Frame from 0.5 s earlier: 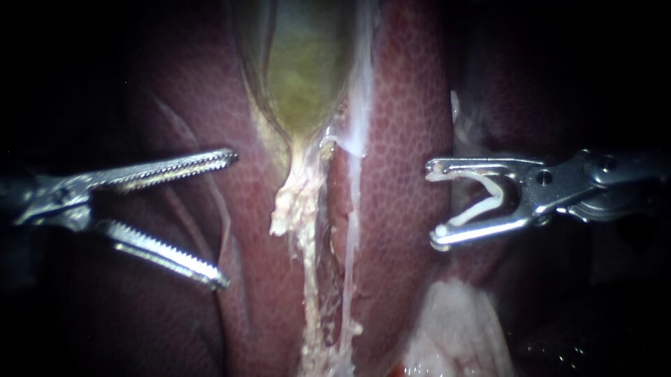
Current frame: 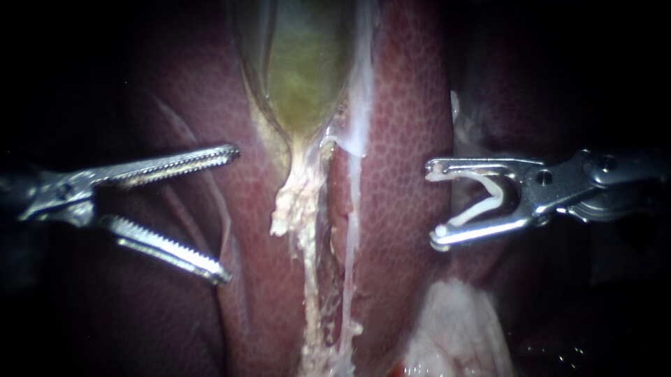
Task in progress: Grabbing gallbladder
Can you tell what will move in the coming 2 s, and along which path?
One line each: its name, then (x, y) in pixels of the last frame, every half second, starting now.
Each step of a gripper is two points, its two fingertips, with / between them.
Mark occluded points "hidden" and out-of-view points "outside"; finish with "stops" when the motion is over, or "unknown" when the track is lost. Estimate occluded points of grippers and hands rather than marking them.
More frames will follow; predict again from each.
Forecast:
left gripper: (238, 151)/(229, 279) (277, 168)/(277, 278) (297, 174)/(311, 254) (295, 188)/(305, 226) (295, 196)/(302, 209)

